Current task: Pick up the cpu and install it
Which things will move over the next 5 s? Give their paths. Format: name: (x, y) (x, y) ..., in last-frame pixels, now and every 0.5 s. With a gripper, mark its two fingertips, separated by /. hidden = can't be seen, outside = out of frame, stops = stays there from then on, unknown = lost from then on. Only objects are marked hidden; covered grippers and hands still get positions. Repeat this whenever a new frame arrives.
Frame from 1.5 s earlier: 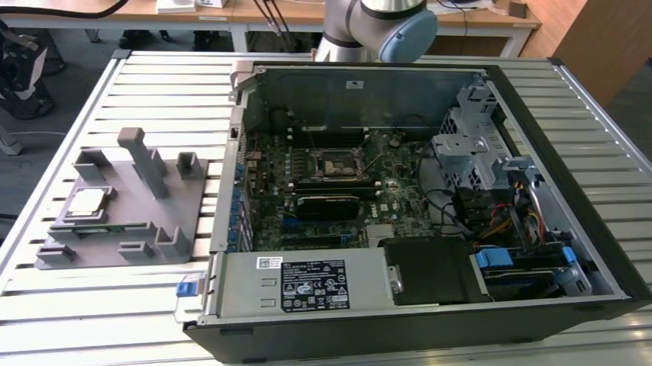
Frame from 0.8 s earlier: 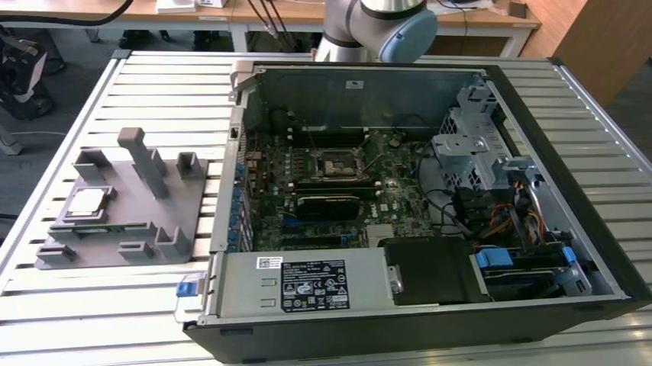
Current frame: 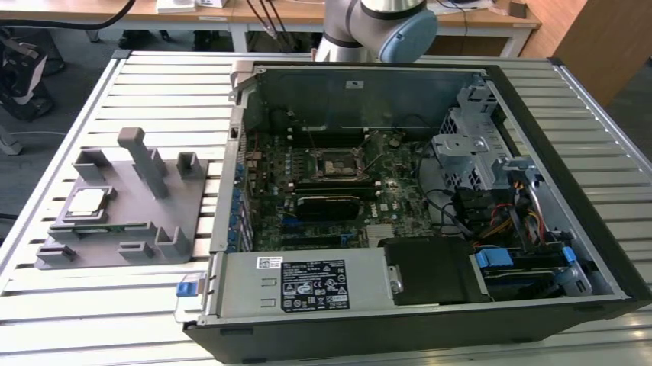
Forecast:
gripper: (37, 123)/(36, 122) (36, 123)/(36, 123) (37, 123)/(36, 123) (36, 123)/(35, 123) (34, 124)/(34, 124) (35, 125)/(34, 125) (36, 126)/(35, 125) (43, 127)/(29, 126) (51, 128)/(22, 128) stops

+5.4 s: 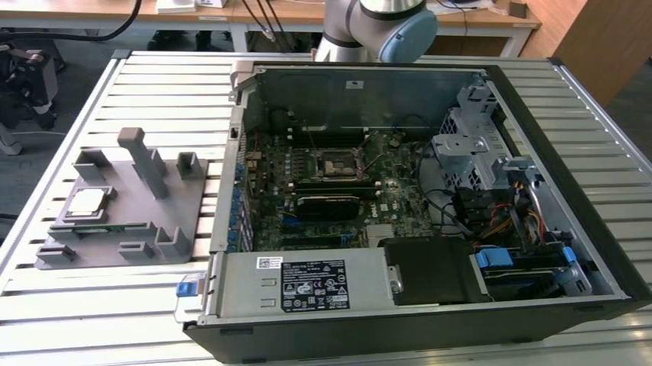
gripper: (54, 131)/(23, 130) (55, 132)/(24, 131) (56, 133)/(25, 133) (57, 137)/(27, 136) (58, 141)/(27, 141) (59, 143)/(28, 143) (65, 144)/(22, 143) (69, 145)/(20, 145) (71, 147)/(21, 148) stops

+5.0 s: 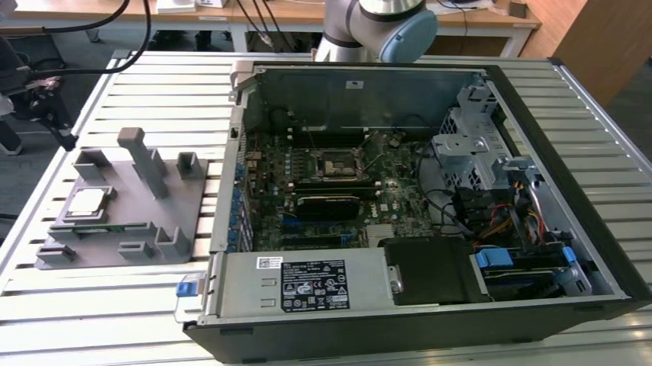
gripper: (73, 151)/(24, 151) (74, 152)/(25, 153) (75, 153)/(26, 153) (75, 154)/(27, 154) (76, 154)/(27, 155) (76, 155)/(28, 156) (77, 157)/(28, 158) (77, 160)/(29, 160) (78, 162)/(30, 162) stops

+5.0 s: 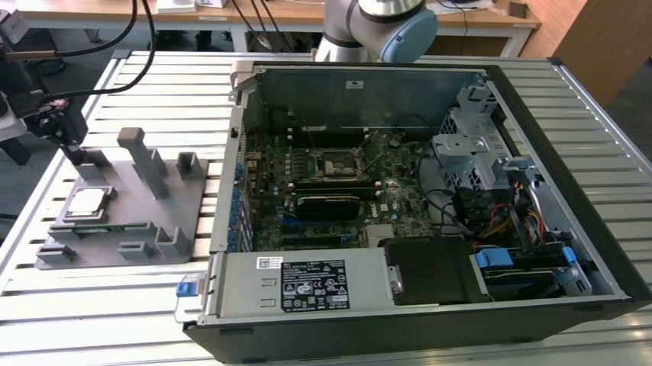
gripper: (80, 165)/(33, 165) (83, 168)/(36, 168) (85, 170)/(39, 171) (87, 173)/(41, 174) (88, 175)/(43, 176) (89, 176)/(44, 177) (90, 177)/(45, 177) (91, 178)/(46, 179) stops

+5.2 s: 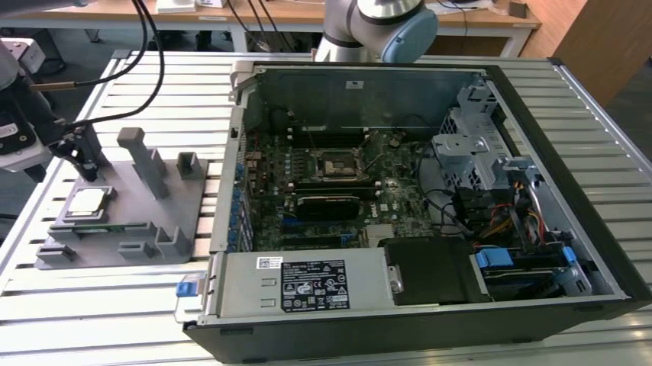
gripper: (93, 181)/(49, 183) (94, 182)/(49, 184) (95, 185)/(51, 186) (97, 187)/(53, 189) (97, 190)/(53, 192) (98, 191)/(54, 193) (98, 192)/(54, 194) (99, 192)/(55, 195) (100, 194)/(56, 196) (101, 196)/(59, 198) (102, 198)/(60, 200)

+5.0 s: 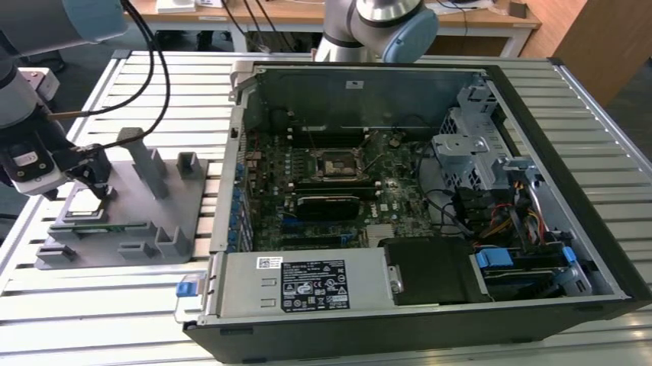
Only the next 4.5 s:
gripper: (102, 198)/(60, 200) (104, 201)/(62, 203) (106, 202)/(64, 204) (107, 203)/(66, 205) (107, 205)/(66, 206) (108, 206)/(68, 206) stops

